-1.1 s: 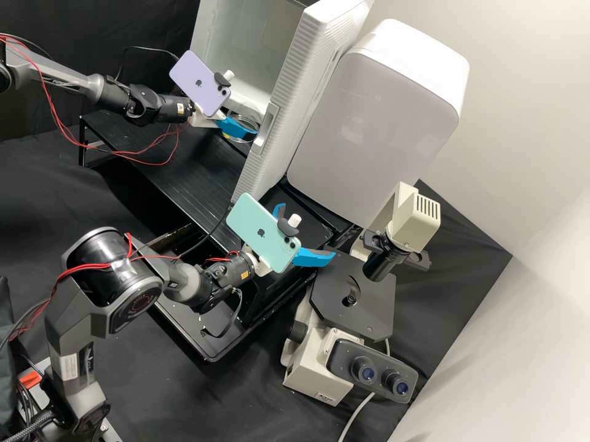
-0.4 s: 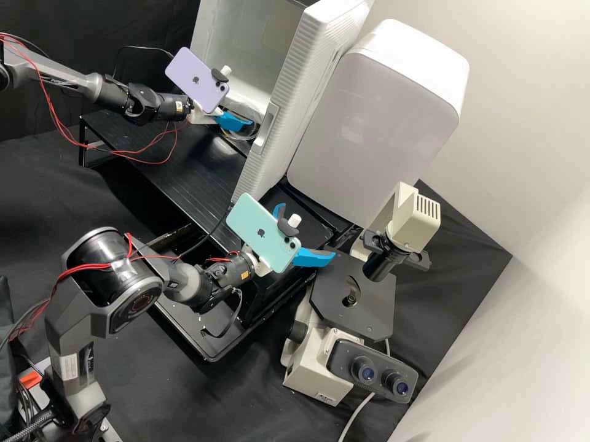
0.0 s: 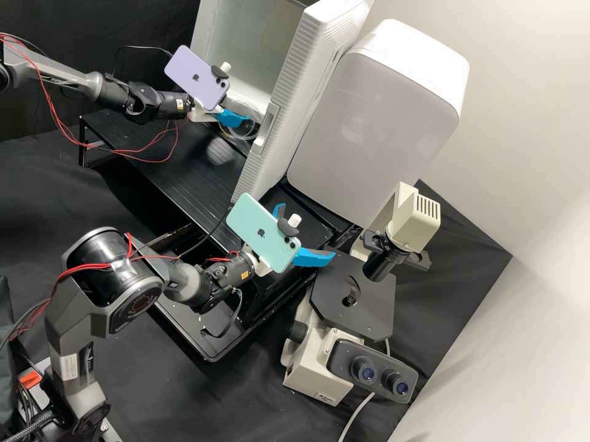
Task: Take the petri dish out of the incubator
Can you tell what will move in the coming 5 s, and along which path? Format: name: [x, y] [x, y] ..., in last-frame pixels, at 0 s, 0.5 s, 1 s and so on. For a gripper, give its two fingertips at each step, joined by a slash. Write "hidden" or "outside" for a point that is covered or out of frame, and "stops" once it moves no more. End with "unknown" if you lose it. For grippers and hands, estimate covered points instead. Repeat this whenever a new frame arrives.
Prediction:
clear petri dish: [242, 126] [257, 130] [260, 133] [258, 134] [253, 134] [250, 134] [248, 134] [247, 134] [243, 134] [237, 132] [232, 131]
left gripper: [251, 118]/[245, 113] [265, 136]/[262, 115] [265, 128]/[263, 116] [260, 124]/[257, 117] [247, 128]/[244, 122] [239, 134]/[237, 129] [237, 137]/[235, 132] [235, 141]/[233, 135] [233, 139]/[231, 134] [230, 135]/[230, 129] [228, 131]/[228, 125]

